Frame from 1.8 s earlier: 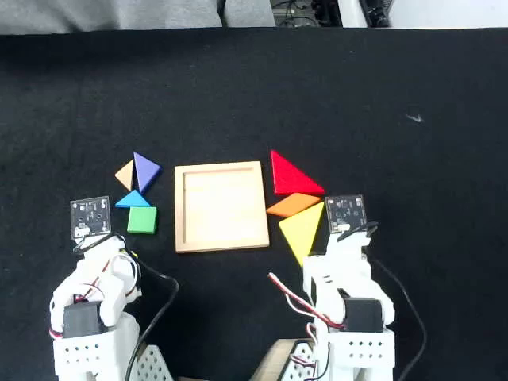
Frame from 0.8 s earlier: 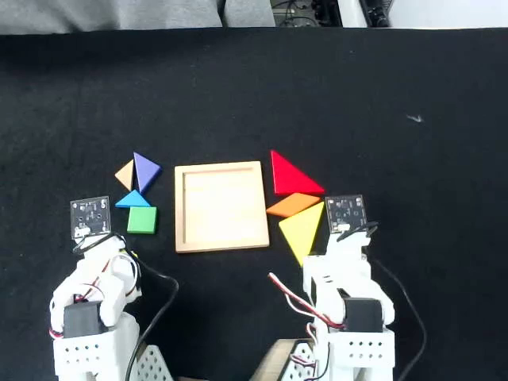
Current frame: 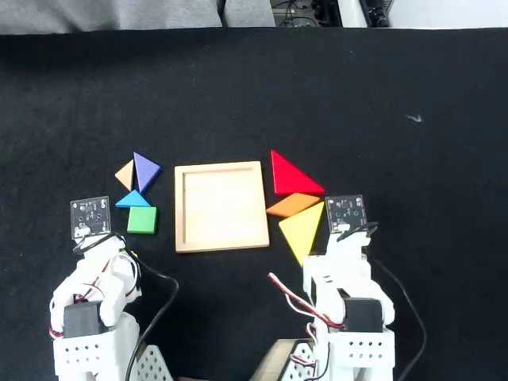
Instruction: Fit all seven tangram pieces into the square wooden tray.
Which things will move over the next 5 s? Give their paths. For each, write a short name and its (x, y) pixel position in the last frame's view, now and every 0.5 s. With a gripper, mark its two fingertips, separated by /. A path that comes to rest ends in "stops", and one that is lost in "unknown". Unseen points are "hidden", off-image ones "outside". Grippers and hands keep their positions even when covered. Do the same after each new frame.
left gripper: (110, 259)/(119, 256) (110, 259)/(119, 256) (110, 259)/(119, 256) (102, 217)/(111, 215) (92, 182)/(100, 182) (76, 167)/(102, 165) (84, 175)/(122, 171) (87, 203)/(125, 195) (87, 232)/(123, 222) (90, 237)/(125, 227) (90, 237)/(125, 227)
right gripper: (331, 254)/(341, 254) (331, 254)/(341, 254) (331, 254)/(341, 254) (325, 225)/(336, 224) (322, 189)/(330, 186) (332, 176)/(351, 170) (341, 172)/(369, 159) (308, 177)/(332, 159) (284, 187)/(304, 167) (290, 190)/(310, 170) (286, 192)/(304, 171)

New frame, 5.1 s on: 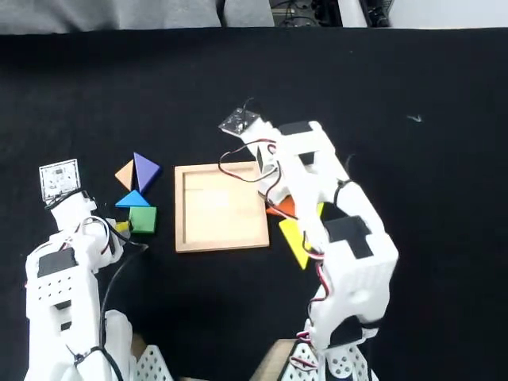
right gripper: (285, 192)/(302, 171) (291, 189)/(308, 168) (297, 181)/(313, 162) (298, 176)/(314, 158) (294, 187)/(314, 165) (293, 197)/(313, 173) (295, 194)/(313, 171) (297, 191)/(312, 169) (296, 186)/(309, 165) (295, 179)/(307, 160) (286, 185)/(300, 165)

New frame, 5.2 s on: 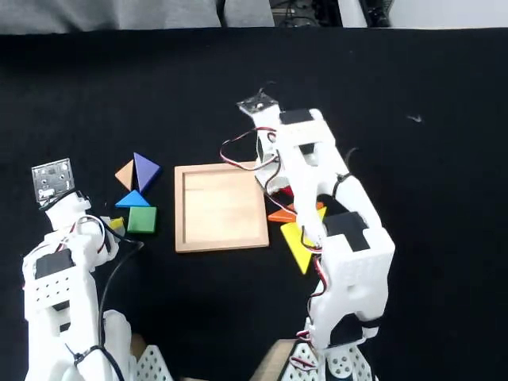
red large triangle: (291, 179) (291, 180) (291, 181) (290, 181) (289, 181) (297, 182) (294, 180) (262, 186) (225, 217) (220, 215) (215, 214)
left gripper: (86, 236)/(121, 224) (86, 236)/(121, 224) (86, 236)/(121, 224) (86, 236)/(121, 224) (86, 236)/(121, 224) (86, 236)/(121, 224) (84, 236)/(119, 223) (71, 245)/(104, 230) (48, 266)/(77, 247) stops
right gripper: (282, 187)/(297, 167) (281, 186)/(297, 168) (280, 184)/(298, 168) (279, 187)/(297, 169) (278, 190)/(296, 170) (286, 187)/(304, 170) (283, 185)/(301, 168) (257, 199)/(268, 176) (239, 235)/(231, 198) (237, 226)/(231, 191) (235, 217)/(230, 184)

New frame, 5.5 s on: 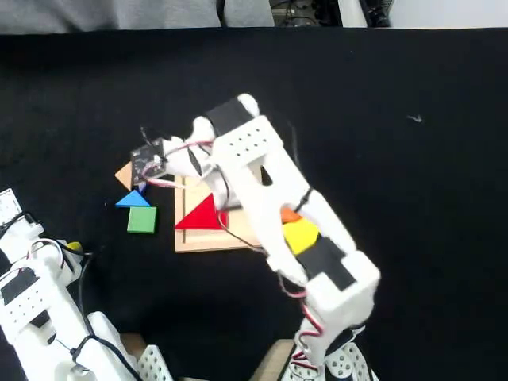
red large triangle: (210, 213) (210, 213) (209, 213) (204, 214) (202, 215) (200, 215) (198, 212) (196, 209) (196, 208) (192, 208) (185, 208)
square wooden tray: (221, 206) (221, 206) (221, 206) (221, 206) (221, 206) (221, 206) (221, 206) (221, 206) (221, 206) (216, 207) (209, 208)
right gripper: (233, 208)/(230, 176) (233, 214)/(243, 190) (232, 204)/(241, 184) (214, 195)/(223, 178) (207, 200)/(215, 183) (216, 219)/(224, 200) (219, 225)/(227, 205) (216, 217)/(223, 197) (215, 214)/(223, 194) (209, 218)/(216, 198) (201, 220)/(208, 200)

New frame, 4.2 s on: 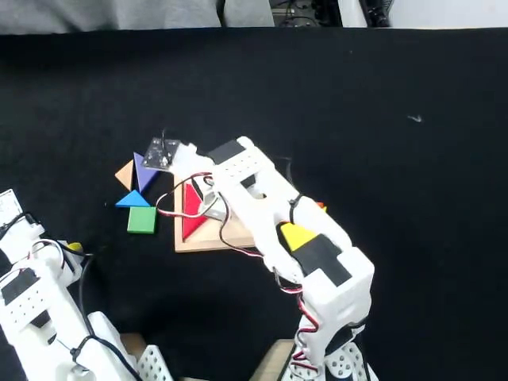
red large triangle: (196, 208) (189, 208) (185, 208) stops
yellow large triangle: (304, 236) (304, 236) (304, 236) (304, 236) (304, 236) (305, 242) (307, 257) (307, 260) (311, 264) (328, 282) (339, 292)
orange parallelogram: (295, 211) (295, 211) (295, 211) (295, 211) (294, 206) (292, 198) stops
square wooden tray: (221, 206) (213, 207) (209, 208) stops
right gripper: (214, 217)/(221, 197) (206, 219)/(213, 199) (227, 219)/(236, 198) (281, 227)/(292, 206) (300, 231)/(314, 212) (308, 228)/(320, 208) (330, 251)/(338, 226) (323, 264)/(331, 239) (312, 272)/(322, 247) (313, 270)/(323, 246) (319, 268)/(331, 245)

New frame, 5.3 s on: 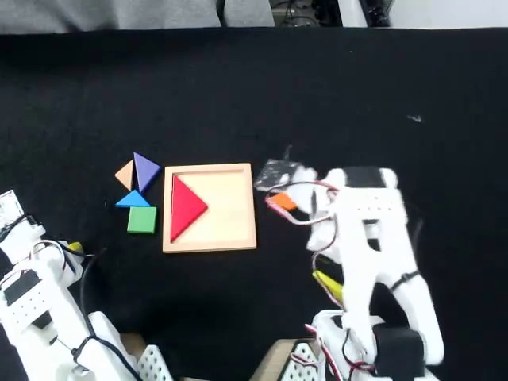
yellow large triangle: (341, 292) (341, 292) (341, 292) (341, 292) (340, 293) (337, 296) (323, 248) (254, 223) (222, 224) (212, 226) (206, 223)
right gripper: (327, 268)/(343, 244) (335, 281)/(358, 258) (329, 289)/(348, 269) (327, 292)/(346, 272) (323, 297)/(342, 277) (319, 302)/(336, 280) (306, 255)/(318, 234) (236, 235)/(241, 210) (206, 236)/(205, 209) (195, 239)/(194, 211) (187, 234)/(189, 208)

